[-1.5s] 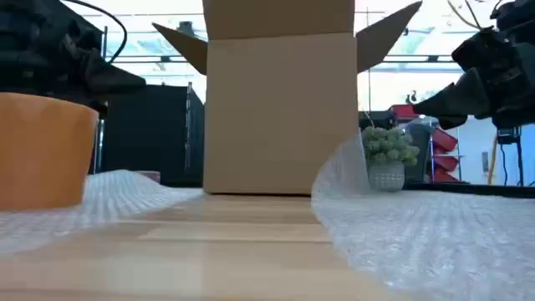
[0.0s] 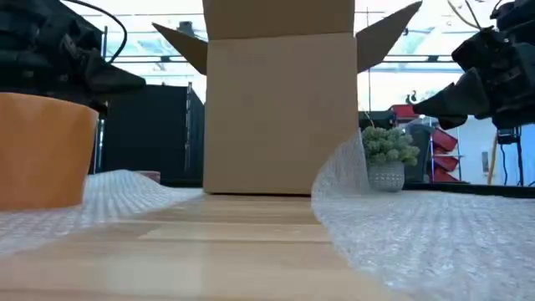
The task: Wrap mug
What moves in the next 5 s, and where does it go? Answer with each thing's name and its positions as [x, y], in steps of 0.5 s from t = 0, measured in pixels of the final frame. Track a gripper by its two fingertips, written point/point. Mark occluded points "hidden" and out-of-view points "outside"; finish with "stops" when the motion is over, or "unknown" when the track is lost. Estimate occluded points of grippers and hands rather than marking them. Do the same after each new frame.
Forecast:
left gripper: [145, 81]/[144, 84] [145, 81]/[144, 84] [145, 81]/[144, 84] [145, 81]/[144, 84] [145, 81]/[144, 84] [146, 73]/[145, 77] [147, 68]/[146, 72] stops
right gripper: [413, 107]/[415, 112] [413, 107]/[415, 112] [413, 107]/[415, 112] [413, 107]/[415, 112] [411, 98]/[412, 103] [408, 70]/[408, 75] [406, 54]/[406, 59] [405, 63]/[405, 68] [404, 68]/[404, 73] [404, 68]/[404, 73] [405, 30]/[406, 34]

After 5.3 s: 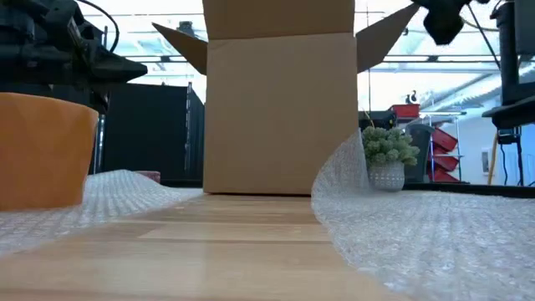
pink mug: hidden hidden hidden hidden hidden hidden hidden [498, 94] [475, 156] stops
right gripper: [407, 0]/[409, 0] outside outside outside outside outside outside [485, 67]/[497, 70] [465, 142]/[476, 144] [476, 87]/[484, 85] outside

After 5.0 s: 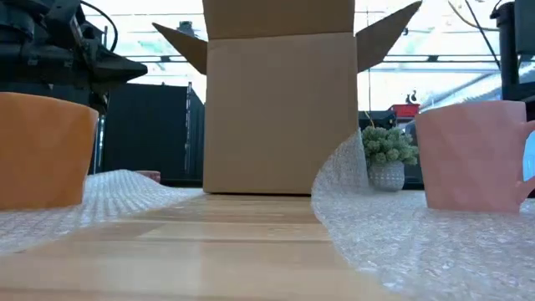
bubble wrap sheet: [431, 230] [431, 230] [431, 230] [441, 224] [443, 150] [440, 124] [430, 129] [427, 131] stops
left gripper: [147, 68]/[146, 72] [147, 68]/[146, 72] [146, 81]/[145, 84] [146, 81]/[145, 84] [146, 63]/[145, 68] [149, 56]/[149, 60] [154, 65]/[153, 70] stops
right gripper: outside outside outside outside [514, 96]/[522, 96] [488, 38]/[495, 37] [442, 73]/[449, 74] [423, 83]/[432, 86] [419, 72]/[428, 75] [418, 64]/[427, 67] [418, 57]/[425, 58]

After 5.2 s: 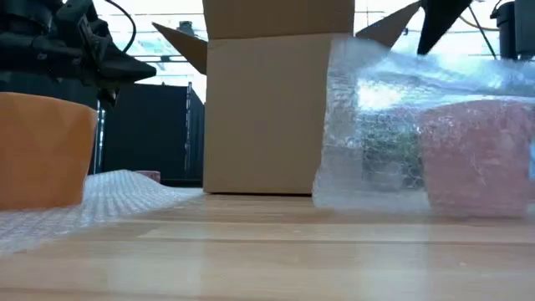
bubble wrap sheet: [425, 132] [425, 153] [425, 153] [425, 155] [426, 155] [429, 150] [428, 147] [423, 141] [422, 149] [423, 149] [427, 149]
right gripper: [418, 54]/[424, 54] [411, 72]/[416, 73] [423, 62]/[429, 63] [456, 94]/[464, 95] [467, 140]/[477, 140] [466, 156]/[476, 156] [463, 150]/[473, 150] [454, 118]/[465, 118] [443, 112]/[455, 112] [460, 136]/[470, 136] [472, 161]/[483, 161]

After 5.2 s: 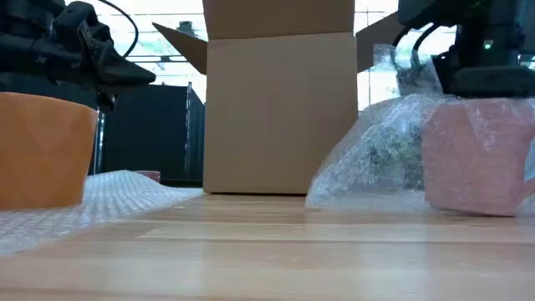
bubble wrap sheet: [429, 150] [423, 142] [418, 135] [417, 132] [417, 130] [420, 141] [421, 150] stops
open cardboard box: [282, 95] [282, 95] [282, 95] [282, 95] [282, 95] [282, 95] [282, 95] [282, 95] [288, 95] [298, 95] [301, 95]
left gripper: [155, 76]/[154, 80] [155, 76]/[154, 80] [155, 76]/[154, 80] [155, 76]/[154, 81] [155, 77]/[154, 81] [155, 77]/[154, 82] [163, 48]/[162, 52] [196, 11]/[195, 13] [271, 8]/[269, 11] [344, 31]/[341, 37] [385, 60]/[382, 65]
right gripper: [476, 171]/[487, 171] [458, 138]/[468, 138] [451, 115]/[461, 115] [444, 108]/[454, 108] [437, 104]/[447, 104] [457, 131]/[467, 131] [473, 151]/[483, 151] stops

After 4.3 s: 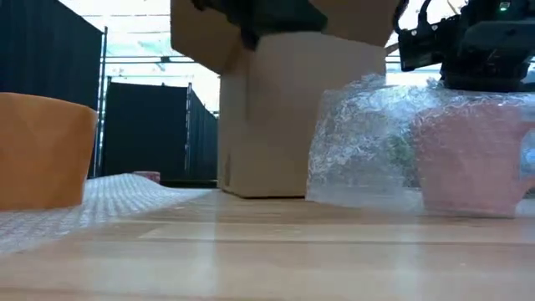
open cardboard box: [297, 95] [300, 95] [303, 95] [304, 94] [306, 92] [304, 90] [309, 92] [314, 95] [318, 95] [321, 95] [324, 95]
left gripper: [327, 19]/[324, 26] [369, 48]/[366, 54] [410, 77]/[407, 81] [373, 93]/[374, 78] [336, 109]/[341, 75] [292, 124]/[303, 80] [231, 133]/[269, 117] [278, 40]/[275, 44] [338, 61]/[334, 66] [398, 81]/[393, 87] [458, 102]/[451, 109]

